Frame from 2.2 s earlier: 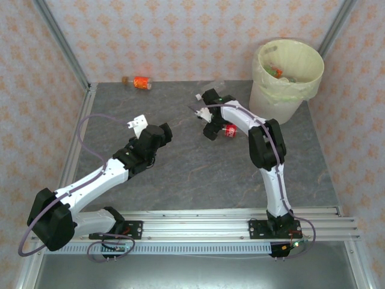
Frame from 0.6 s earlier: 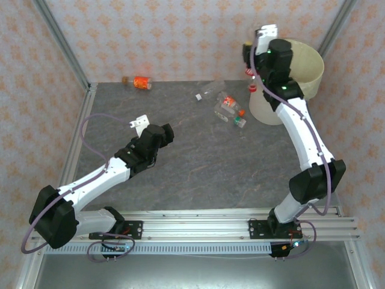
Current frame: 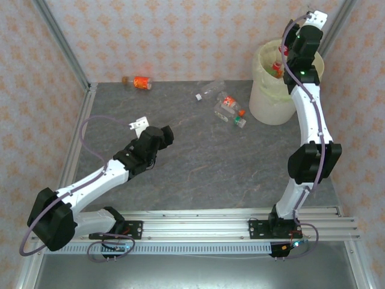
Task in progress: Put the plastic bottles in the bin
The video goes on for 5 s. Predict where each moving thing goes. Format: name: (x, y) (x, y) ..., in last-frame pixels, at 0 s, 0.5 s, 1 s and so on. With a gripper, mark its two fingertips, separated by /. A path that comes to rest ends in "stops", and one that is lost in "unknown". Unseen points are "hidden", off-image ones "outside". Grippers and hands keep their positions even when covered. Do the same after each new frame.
red-label cola bottle: (285, 51) (274, 61) stops
robot's left gripper: (145, 137)/(166, 129) (145, 138)/(165, 129) (145, 138)/(165, 129) (146, 138)/(166, 130) (147, 139)/(167, 132) (148, 140)/(168, 133) (148, 140)/(169, 132) (144, 135)/(163, 125) (142, 139)/(159, 127) stops
robot's right gripper: (295, 21)/(306, 25) (273, 44)/(285, 45) (265, 49)/(282, 51) (271, 39)/(286, 45) (274, 52)/(287, 59) (275, 44)/(291, 54) (273, 41)/(291, 53) (223, 82)/(242, 81) (214, 112)/(231, 105) (215, 115)/(230, 107) (213, 121)/(226, 111)

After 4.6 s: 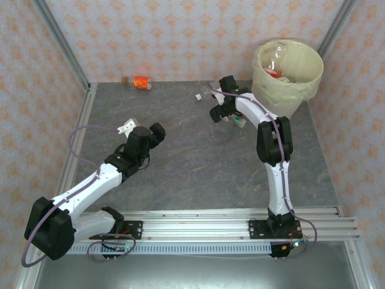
clear bottle with green band: (229, 116) (227, 121) (226, 124) (226, 125) (226, 126) (229, 116) (258, 82) (292, 54) (297, 56) (294, 68) (291, 79)
robot's left gripper: (141, 139)/(158, 127) (143, 141)/(159, 129) (144, 143)/(161, 131) (144, 143)/(161, 131) (146, 142)/(163, 130) (147, 141)/(164, 130) (148, 142)/(165, 130) (149, 141)/(166, 130) (149, 141)/(166, 130) stops
robot's right gripper: (216, 117)/(230, 108) (213, 122)/(225, 112) (212, 131)/(223, 119) (217, 132)/(223, 115) (215, 132)/(218, 120) (215, 121)/(221, 112) (251, 65)/(262, 65) (295, 40)/(303, 48) (298, 51)/(306, 61) (289, 52)/(303, 64) (283, 51)/(298, 64)

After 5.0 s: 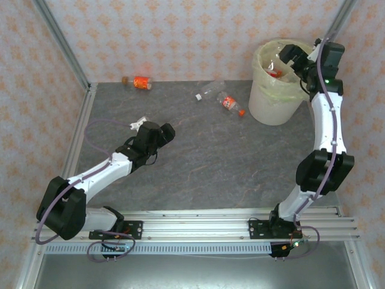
clear bottle with orange cap: (230, 103) (230, 103) (230, 103) (230, 103) (230, 103) (230, 104) (232, 97) (234, 88) (241, 77) (276, 59) (297, 58)
robot's left gripper: (152, 140)/(169, 129) (150, 139)/(166, 127) (146, 140)/(162, 128) (143, 140)/(159, 128) (139, 142)/(155, 130) (137, 144)/(154, 133) (139, 143)/(157, 133) (151, 140)/(169, 133) (180, 125)/(197, 125) (190, 123)/(207, 126) (189, 124)/(207, 126)
robot's right gripper: (283, 51)/(298, 64) (239, 62)/(259, 62) (212, 96)/(230, 89) (216, 100)/(233, 93) (217, 104)/(232, 97) (218, 106)/(232, 99) (220, 108)/(231, 103) (225, 102)/(235, 97) (232, 78)/(243, 74) (268, 55)/(279, 55) (294, 47)/(304, 55)

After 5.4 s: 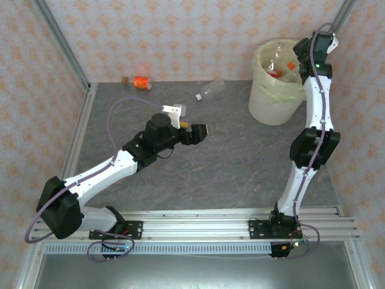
clear bottle with white cap: (211, 90) (211, 90) (211, 90) (211, 90) (211, 90) (211, 90) (211, 90) (212, 90) (214, 90) (217, 95) (220, 101)
robot's left gripper: (188, 124)/(206, 126) (188, 124)/(206, 127) (186, 124)/(205, 126) (181, 124)/(200, 125) (176, 127)/(196, 125) (170, 129)/(190, 124) (165, 131)/(185, 125) (159, 134)/(179, 128) (156, 135)/(177, 129) stops
robot's right gripper: (302, 45)/(310, 55) (296, 40)/(306, 56) (298, 39)/(309, 56) (297, 45)/(309, 62) (254, 59)/(270, 69) (214, 75)/(233, 80) (206, 81)/(221, 93) (207, 86)/(221, 97) (207, 85)/(220, 93) (214, 93)/(226, 100) (216, 93)/(230, 104)

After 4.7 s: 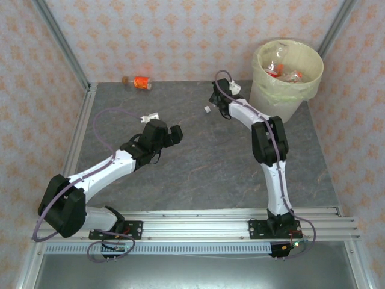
clear bottle with white cap: (220, 101) (220, 101) (221, 101) (224, 99) (236, 79) (270, 65) (298, 57) (306, 61) (306, 65) stops
robot's left gripper: (157, 136)/(177, 130) (157, 136)/(177, 131) (157, 137)/(177, 131) (157, 136)/(177, 131) (166, 134)/(184, 128) (192, 125)/(209, 123) (200, 125)/(217, 124) (199, 125)/(216, 124) (197, 124)/(214, 122) (185, 126)/(204, 124) (173, 128)/(192, 123)
robot's right gripper: (217, 98)/(230, 105) (217, 86)/(230, 99) (218, 92)/(229, 103) (222, 98)/(230, 104) (227, 67)/(237, 70) (265, 56)/(275, 60) (300, 39)/(310, 43) (308, 53)/(320, 56) (307, 55)/(328, 61) (308, 51)/(330, 63) (287, 60)/(304, 72)

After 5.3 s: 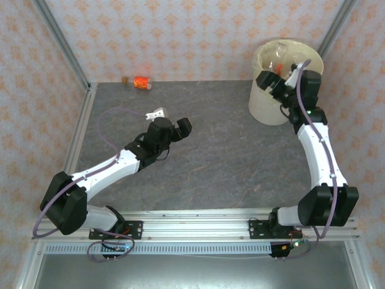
bottle with wide orange label: (138, 82) (138, 82) (138, 82) (138, 82) (137, 82) (136, 83) (135, 83) (134, 83) (134, 84) (135, 90) (135, 96)
robot's left gripper: (168, 129)/(186, 122) (150, 111)/(168, 98) (141, 97)/(154, 83) (141, 94)/(153, 81) (140, 91)/(150, 80) (140, 92)/(148, 84) (133, 84)/(148, 73) (131, 87)/(143, 77) (131, 88)/(141, 79) (132, 107)/(143, 100) (133, 116)/(148, 106)
robot's right gripper: (261, 75)/(276, 86) (247, 94)/(260, 103) (222, 95)/(234, 103) (221, 90)/(233, 99) (220, 93)/(232, 102) (221, 94)/(235, 102) (222, 92)/(236, 100) (222, 93)/(237, 101) (221, 93)/(236, 101) (221, 93)/(236, 102) (223, 90)/(238, 98)

